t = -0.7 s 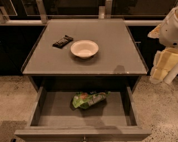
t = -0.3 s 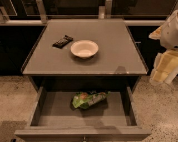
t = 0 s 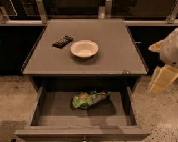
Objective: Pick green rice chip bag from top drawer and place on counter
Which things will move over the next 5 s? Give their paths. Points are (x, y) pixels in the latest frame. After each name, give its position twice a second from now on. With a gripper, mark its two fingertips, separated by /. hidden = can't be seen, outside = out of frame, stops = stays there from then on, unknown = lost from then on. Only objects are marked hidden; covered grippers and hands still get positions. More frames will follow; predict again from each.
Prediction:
robot gripper: (148, 49)/(149, 95) (139, 71)/(136, 112) (133, 81)/(127, 120) (128, 84)/(121, 123) (123, 87)/(114, 126) (121, 87)/(109, 124) (119, 88)/(104, 122) (116, 87)/(98, 119) (108, 85)/(90, 117) (101, 83)/(84, 116) (98, 83)/(83, 116)

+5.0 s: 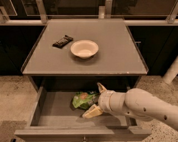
green rice chip bag: (90, 99) (90, 100) (88, 100) (86, 100) (87, 98) (90, 93) (95, 85) (96, 73) (94, 60) (91, 51) (91, 54)
white bowl: (85, 49) (85, 49) (85, 49) (85, 49) (85, 49) (85, 49) (85, 49) (85, 49) (85, 48) (85, 46) (85, 45)
robot gripper: (98, 83)/(83, 116) (96, 86)/(84, 114) (93, 90)/(86, 108) (90, 94)/(86, 104) (91, 92)/(88, 100) (95, 86)/(92, 93) (102, 76)/(98, 84) (102, 63)/(98, 71) (99, 50)/(95, 57) (94, 41)/(90, 48) (94, 39)/(89, 49)

